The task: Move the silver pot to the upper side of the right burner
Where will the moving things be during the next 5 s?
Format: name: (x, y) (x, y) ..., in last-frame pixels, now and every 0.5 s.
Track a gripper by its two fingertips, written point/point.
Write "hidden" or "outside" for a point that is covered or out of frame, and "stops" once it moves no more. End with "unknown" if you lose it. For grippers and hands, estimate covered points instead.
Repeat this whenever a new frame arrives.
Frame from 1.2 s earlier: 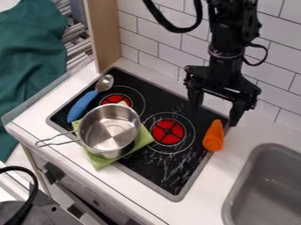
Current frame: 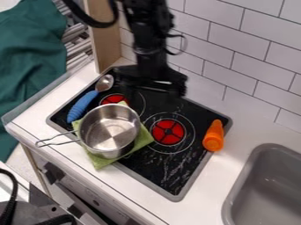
silver pot: (109, 131) (109, 131) (109, 131) (109, 131) (108, 128) (113, 124) (142, 95) (165, 87) (175, 96) (177, 101) (180, 103)
black robot gripper: (124, 95)/(171, 105) (126, 108)/(163, 115) (129, 120)/(154, 125) (132, 133)/(145, 134) (131, 132)/(141, 134) (135, 128)/(143, 130) (165, 100)/(173, 103) (187, 93)/(195, 96) (195, 103)/(202, 107) (196, 109)/(204, 113) (194, 113)/(206, 117)

